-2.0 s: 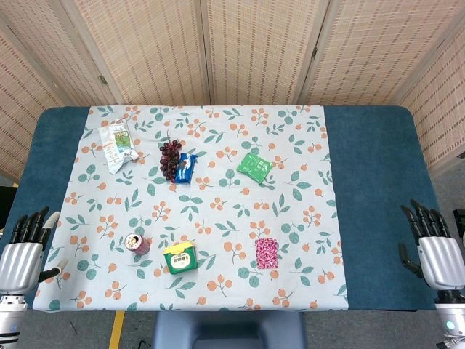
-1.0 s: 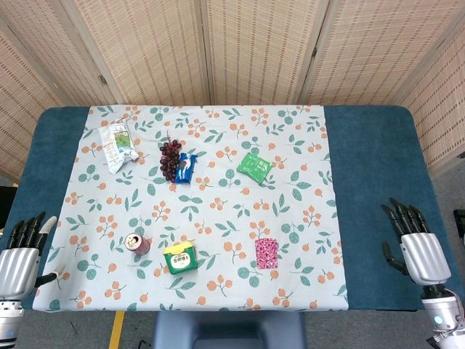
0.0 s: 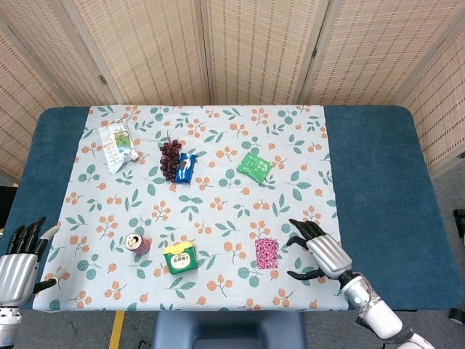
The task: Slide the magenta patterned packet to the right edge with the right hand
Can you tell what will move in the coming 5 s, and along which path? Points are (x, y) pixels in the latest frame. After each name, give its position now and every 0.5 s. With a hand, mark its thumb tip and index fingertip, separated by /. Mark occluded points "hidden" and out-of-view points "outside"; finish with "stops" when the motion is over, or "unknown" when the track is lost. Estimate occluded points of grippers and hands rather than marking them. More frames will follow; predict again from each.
magenta patterned packet: (267, 253) (267, 253) (267, 253) (271, 254) (287, 253) (291, 253) (291, 253) (295, 253) stops
left robot hand: (63, 270)/(58, 228) (64, 272)/(59, 229) (63, 272)/(58, 230) (63, 272)/(59, 231) (66, 273)/(62, 234) (66, 273)/(62, 235) (66, 273)/(62, 237) stops
right robot hand: (288, 273)/(287, 244) (269, 278)/(269, 251) (262, 279)/(262, 252) (265, 278)/(267, 253) (285, 275)/(289, 252) (282, 277)/(285, 253) (278, 276)/(281, 253) (287, 274)/(293, 252) (271, 275)/(275, 253) (262, 277)/(265, 254) (266, 277)/(270, 254)

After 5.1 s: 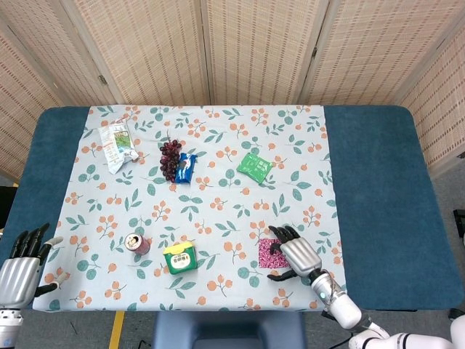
magenta patterned packet: (296, 253) (296, 253) (307, 255) (315, 256) stops
magenta patterned packet: (273, 253) (273, 253) (273, 253) (273, 253) (273, 253) (280, 254) (287, 257) (289, 258) stops
right robot hand: (267, 276)/(272, 254) (277, 276)/(281, 253) (290, 274)/(296, 252) (283, 274)/(288, 252) (266, 276)/(270, 253) (267, 275)/(272, 253) (271, 278)/(276, 256) (273, 282)/(276, 259) (275, 283)/(278, 260) (273, 282)/(277, 260) (280, 276)/(284, 253)

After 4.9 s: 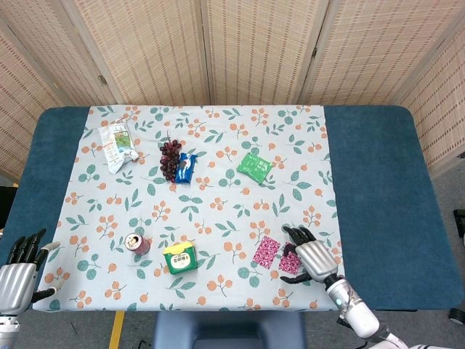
magenta patterned packet: (267, 252) (267, 252) (267, 252) (266, 254) (265, 256) (265, 256) (265, 256) (270, 254) (301, 253) (316, 255) (315, 255)
right robot hand: (280, 278)/(285, 255) (278, 271)/(282, 244) (272, 267)/(276, 238) (264, 268)/(266, 240) (261, 271)/(262, 239) (262, 273)/(262, 238) (263, 273)/(263, 240) (267, 270)/(270, 239) (294, 267)/(302, 238) (310, 268)/(322, 242) (309, 268)/(320, 241)

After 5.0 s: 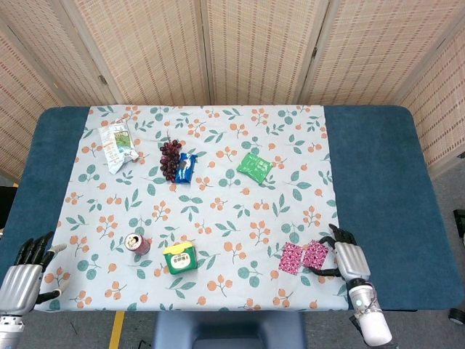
magenta patterned packet: (291, 258) (291, 258) (291, 258) (291, 258) (291, 258) (291, 258) (290, 258) (292, 258) (309, 255) (314, 255) (315, 256)
right robot hand: (309, 268)/(320, 241) (309, 268)/(320, 241) (304, 270)/(313, 240) (288, 273)/(296, 242) (287, 273)/(295, 242) (285, 273)/(293, 242) (285, 274)/(293, 243) (286, 272)/(295, 243) (304, 269)/(314, 241) (308, 268)/(318, 241) (309, 269)/(318, 240)

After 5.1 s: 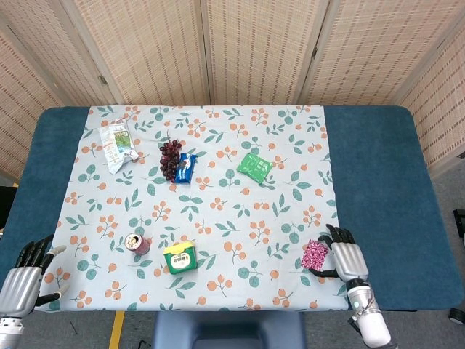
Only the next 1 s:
left robot hand: (68, 286)/(66, 247) (65, 281)/(62, 244) (63, 275)/(57, 237)
right robot hand: (309, 269)/(318, 240) (318, 265)/(325, 232) (366, 271)/(368, 230)

